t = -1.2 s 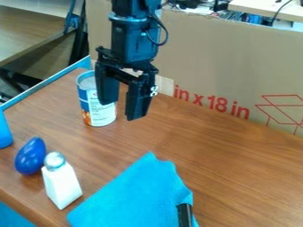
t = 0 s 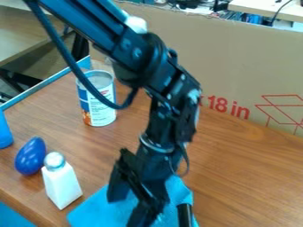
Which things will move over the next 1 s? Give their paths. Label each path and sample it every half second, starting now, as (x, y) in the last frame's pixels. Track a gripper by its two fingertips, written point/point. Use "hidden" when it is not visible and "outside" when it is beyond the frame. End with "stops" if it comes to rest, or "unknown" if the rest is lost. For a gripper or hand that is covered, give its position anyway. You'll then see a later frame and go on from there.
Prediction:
blue cloth: (137, 211) (166, 203) (211, 187)
small black cylinder: (185, 219) (212, 211) (256, 189)
black robot gripper: (116, 200)/(137, 225) (149, 202)/(172, 222) (192, 182)/(217, 207)

